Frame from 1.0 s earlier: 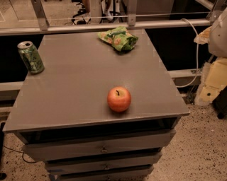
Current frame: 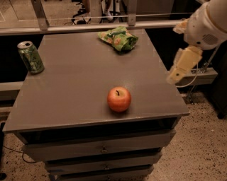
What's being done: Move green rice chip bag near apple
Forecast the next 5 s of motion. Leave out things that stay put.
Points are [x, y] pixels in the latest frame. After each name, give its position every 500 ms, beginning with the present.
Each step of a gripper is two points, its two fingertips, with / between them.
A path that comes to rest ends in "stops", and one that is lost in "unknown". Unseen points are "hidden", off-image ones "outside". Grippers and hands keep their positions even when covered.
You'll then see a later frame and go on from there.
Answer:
robot gripper with cream fingers: [170, 81]/[174, 30] [151, 62]/[160, 17] [144, 53]/[157, 13] [135, 52]/[150, 15] [123, 49]/[141, 16] [116, 45]/[136, 18] [114, 48]/[134, 25] [115, 48]/[129, 30] [116, 48]/[127, 33] [118, 45]/[127, 33] [117, 41]/[125, 31]

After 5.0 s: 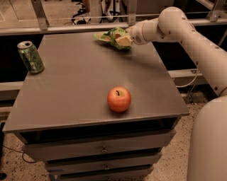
green rice chip bag: [115, 38] [107, 35] [105, 34] [109, 37] [115, 43] [124, 55] [133, 66] [135, 72] [135, 74] [134, 77] [134, 77]
robot gripper with cream fingers: [117, 41]/[125, 31] [111, 37]/[119, 26] [110, 36]/[119, 24] [116, 40]/[124, 28] [123, 47]/[132, 34] [134, 60]/[142, 47] [144, 72]/[153, 58] [145, 76]/[154, 63] [144, 77]/[154, 65] [137, 87]/[153, 60] [143, 87]/[167, 47]

